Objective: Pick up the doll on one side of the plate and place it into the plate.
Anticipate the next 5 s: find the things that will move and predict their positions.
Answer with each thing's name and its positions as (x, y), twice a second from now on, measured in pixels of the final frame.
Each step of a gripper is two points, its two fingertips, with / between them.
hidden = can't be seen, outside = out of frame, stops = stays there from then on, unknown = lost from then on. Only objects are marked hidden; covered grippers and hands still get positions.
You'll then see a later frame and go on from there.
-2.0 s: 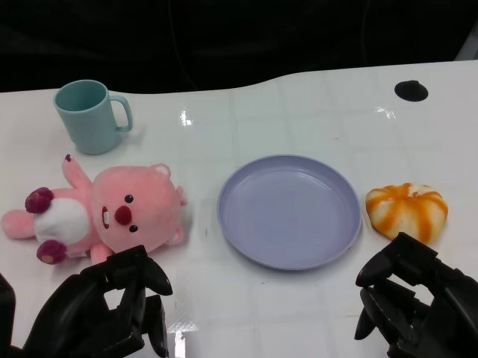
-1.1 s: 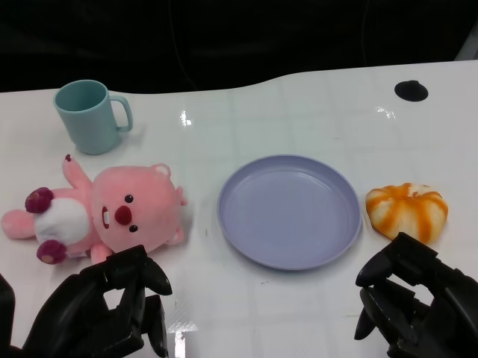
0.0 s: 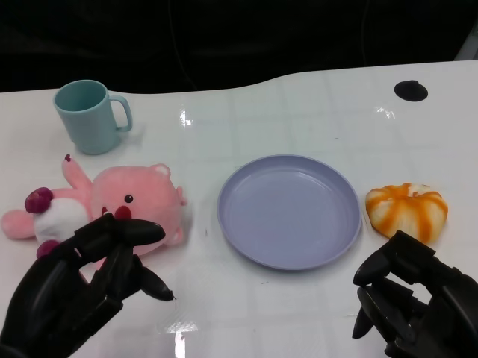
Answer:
pink plush doll: (103, 214) (103, 214) (103, 214) (103, 214) (103, 214) (101, 210) (99, 206) (97, 204) (100, 202) (118, 184) (165, 160)
left gripper: (173, 298)/(164, 234) (157, 251)/(151, 193) (123, 236)/(122, 154) (97, 235)/(100, 141) (78, 235)/(90, 154) (76, 232)/(90, 167) (74, 229)/(88, 178) (73, 228)/(85, 182) (75, 228)/(87, 178) (89, 210)/(104, 160) (133, 189)/(150, 135)
right gripper: (354, 338)/(355, 283) (352, 338)/(352, 283) (352, 339)/(352, 283) (351, 339)/(351, 284) (348, 338)/(348, 283) (347, 340)/(347, 285) (347, 342)/(347, 287) (349, 343)/(349, 288) (349, 345)/(349, 289) (347, 345)/(347, 289) (344, 346)/(344, 291)

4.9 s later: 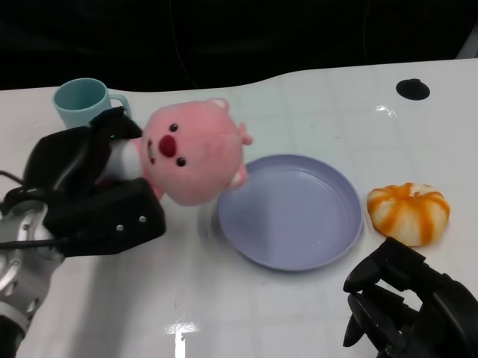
pink plush doll: (155, 158) (204, 169) (254, 179) (287, 185) (295, 183) (300, 182) stops
left gripper: (123, 188)/(140, 133) (173, 193)/(190, 142) (224, 198)/(239, 151) (255, 201)/(270, 152) (259, 199)/(276, 142) (255, 203)/(273, 141) (233, 217)/(255, 168) (196, 255)/(229, 222) (168, 320)/(198, 272) (168, 352)/(183, 289) (173, 354)/(179, 289)
right gripper: (345, 345)/(345, 290) (340, 350)/(339, 294) (334, 354)/(333, 298) (331, 355)/(330, 299) (333, 353)/(332, 297) (336, 350)/(335, 294) (339, 347)/(337, 292) (336, 346)/(335, 292) (334, 345)/(333, 291) (344, 345)/(343, 290) (352, 346)/(351, 291)

